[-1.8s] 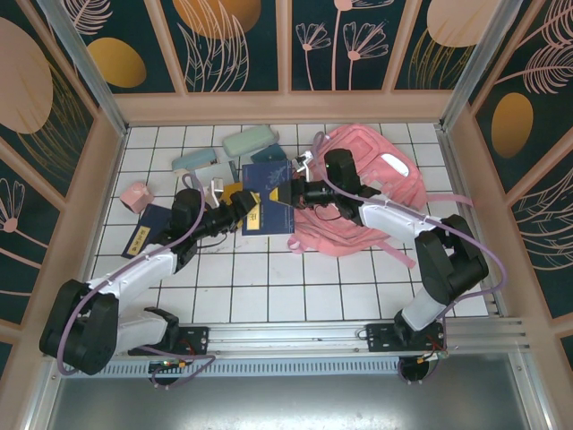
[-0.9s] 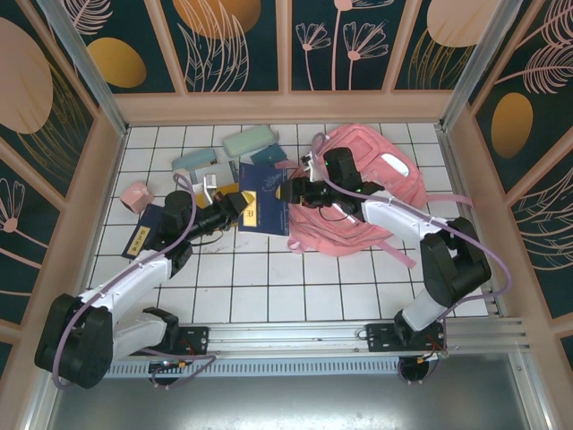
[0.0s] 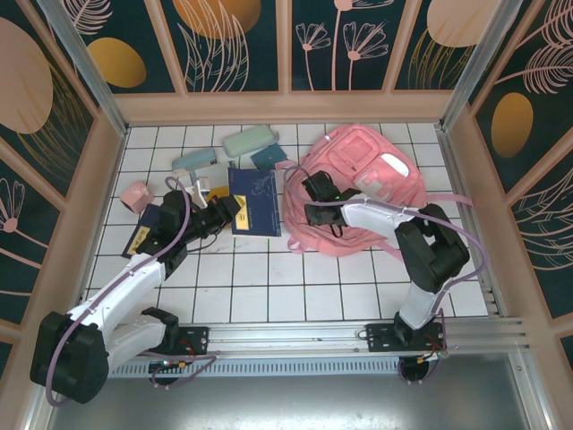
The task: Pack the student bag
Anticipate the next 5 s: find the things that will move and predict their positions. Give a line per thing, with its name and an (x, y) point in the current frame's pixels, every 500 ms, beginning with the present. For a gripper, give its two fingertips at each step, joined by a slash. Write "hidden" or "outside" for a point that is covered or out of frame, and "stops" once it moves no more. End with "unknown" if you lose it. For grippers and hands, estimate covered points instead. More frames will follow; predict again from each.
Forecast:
pink backpack: (353, 191) (354, 191) (336, 190) (335, 191) (334, 189) (329, 186) (325, 183) (328, 183) (338, 186) (349, 188) (358, 191)
robot's left gripper: (241, 204)/(242, 203) (240, 205)/(241, 204) (240, 208)/(241, 207) (244, 204)/(245, 203) (227, 195)/(228, 194) (254, 196)/(255, 194) (298, 190)/(299, 189) (333, 182)/(335, 179) (309, 197)/(329, 182) (256, 208)/(280, 194) (213, 200)/(241, 189)
robot's right gripper: (314, 214)/(327, 210) (324, 211)/(324, 211) (304, 184)/(305, 184) (303, 176)/(304, 176) (312, 164)/(312, 164) (310, 154)/(310, 154) (307, 143)/(308, 144) (309, 141)/(310, 142) (320, 144)/(320, 144) (337, 168)/(337, 168) (315, 185)/(326, 189)

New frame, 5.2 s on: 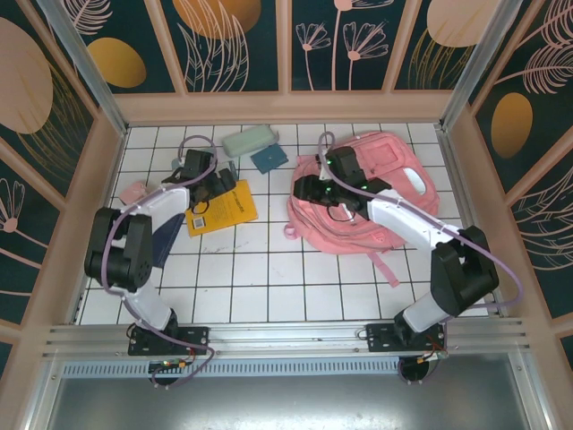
yellow book: (220, 208) (232, 221) (244, 230) (251, 231) (250, 232) (249, 233) (250, 230) (253, 223) (255, 217) (266, 180) (266, 174)
robot's left gripper: (201, 194)/(227, 182) (202, 207)/(222, 191) (225, 237)/(240, 217) (235, 246)/(254, 227) (220, 233)/(239, 222) (225, 242)/(234, 234) (226, 248)/(233, 243) (231, 243)/(236, 239) (227, 242)/(241, 231) (243, 207)/(253, 191) (251, 185)/(251, 174)
robot's right gripper: (296, 190)/(307, 193) (260, 211)/(269, 212) (254, 222)/(262, 223) (255, 210)/(265, 211) (269, 227)/(280, 229) (263, 229)/(274, 231) (262, 227)/(273, 229) (251, 228)/(258, 231) (259, 221)/(262, 222) (274, 180)/(276, 181) (273, 181)/(275, 183)

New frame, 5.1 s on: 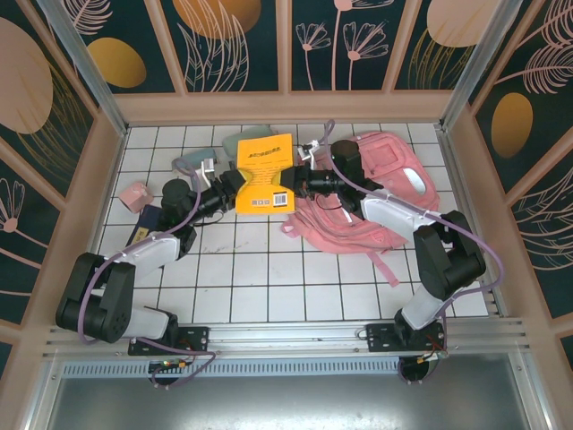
pink backpack: (364, 193) (364, 193) (364, 193) (363, 193) (338, 193) (328, 181) (321, 178) (319, 179) (325, 180) (341, 195) (349, 200)
yellow book: (265, 175) (257, 183) (251, 189) (251, 192) (246, 195) (270, 194) (310, 190) hidden (334, 195) hidden hidden
robot's left gripper: (251, 183)/(251, 176) (246, 188)/(246, 186) (236, 193)/(237, 191) (236, 195)/(237, 193) (232, 199)/(234, 197) (248, 198)/(249, 196) (300, 186)/(302, 184) (325, 187)/(327, 185) (308, 197)/(328, 183) (268, 198)/(290, 185) (204, 205)/(227, 187)
robot's right gripper: (273, 181)/(274, 183) (287, 176)/(298, 180) (317, 196)/(332, 196) (323, 204)/(323, 204) (305, 182)/(306, 182) (311, 151)/(312, 151) (309, 146)/(309, 146) (308, 144)/(309, 145) (318, 146)/(318, 146) (329, 172)/(330, 172) (329, 187)/(329, 187)

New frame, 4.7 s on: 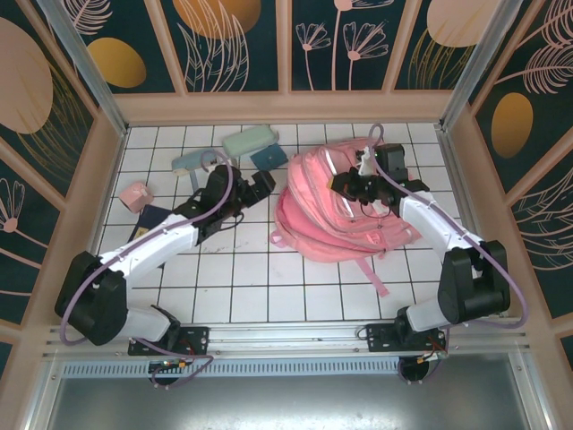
dark navy book with yellow label: (154, 235) (154, 235) (154, 235) (186, 230) (209, 236) (213, 237) (213, 237) (211, 234) (206, 232) (204, 230) (218, 219)
robot's left gripper: (245, 195)/(269, 180) (180, 215)/(202, 194) (151, 241)/(171, 217) (183, 236)/(193, 211) (219, 239)/(228, 213) (189, 241)/(198, 231) (190, 249)/(194, 245) (191, 246)/(194, 243) (189, 246)/(192, 243) (189, 246)/(192, 243) (192, 248)/(197, 243)
robot's right gripper: (330, 185)/(330, 185) (324, 187)/(328, 190) (307, 190)/(317, 194) (292, 191)/(304, 195) (258, 205)/(269, 207) (233, 220)/(243, 221) (226, 229)/(236, 229) (223, 229)/(232, 228) (220, 225)/(225, 226) (210, 221)/(217, 222) (218, 235)/(220, 236)

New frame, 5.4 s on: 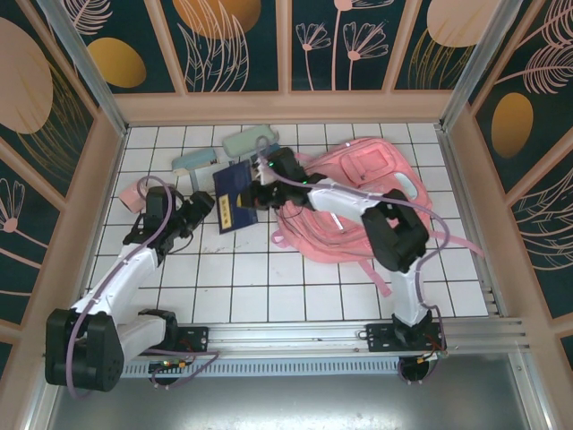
pink backpack: (353, 200) (353, 200) (353, 200) (353, 200) (353, 200) (352, 200) (341, 195) (327, 188) (325, 187) (323, 185) (328, 191)
dark navy book with yellow label: (235, 197) (250, 172) (246, 175) (242, 182) (240, 186) (238, 188) (243, 191) (252, 196) hidden hidden hidden
robot's left gripper: (196, 218)/(210, 201) (224, 187)/(230, 172) (231, 182)/(233, 172) (230, 180)/(230, 178) (228, 184)/(229, 183) (228, 186)/(229, 184) (225, 194)/(225, 192) (259, 194)/(260, 193) (319, 184)/(320, 183) (315, 196)/(328, 186) (290, 190)/(312, 178)
robot's right gripper: (239, 204)/(241, 204) (256, 179)/(257, 180) (249, 179)/(250, 181) (256, 181)/(263, 183) (303, 194)/(314, 193) (310, 209)/(311, 209) (304, 178)/(304, 178) (316, 145)/(316, 145) (315, 145)/(315, 145) (323, 144)/(323, 144) (326, 155)/(326, 155)

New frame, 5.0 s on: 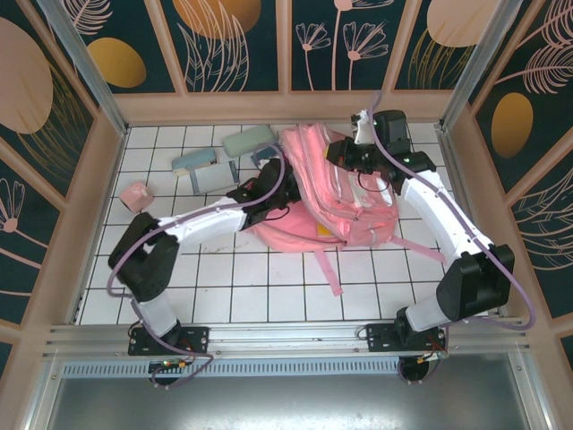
pink backpack: (328, 190) (336, 201) (345, 202) stops
flat white case with grey-blue edges: (214, 177) (214, 177) (214, 177) (215, 179) (219, 193) (226, 226) (224, 227) (223, 227) (222, 226) (219, 221) (221, 213)
robot's left gripper: (294, 190)/(315, 178) (236, 182)/(261, 167) (211, 178)/(235, 162) (212, 177)/(233, 162) (214, 195)/(231, 178) (220, 227)/(237, 207) (193, 230)/(207, 216) (197, 239)/(204, 233) (199, 237)/(204, 232) (195, 236)/(201, 231) (197, 217)/(215, 199)
robot's right gripper: (326, 153)/(327, 153) (318, 185)/(319, 185) (299, 196)/(317, 200) (287, 196)/(312, 199) (276, 194)/(301, 197) (249, 202)/(271, 203) (237, 209)/(253, 209) (237, 220)/(251, 221) (236, 220)/(245, 221) (226, 218)/(229, 218) (234, 202)/(236, 203)

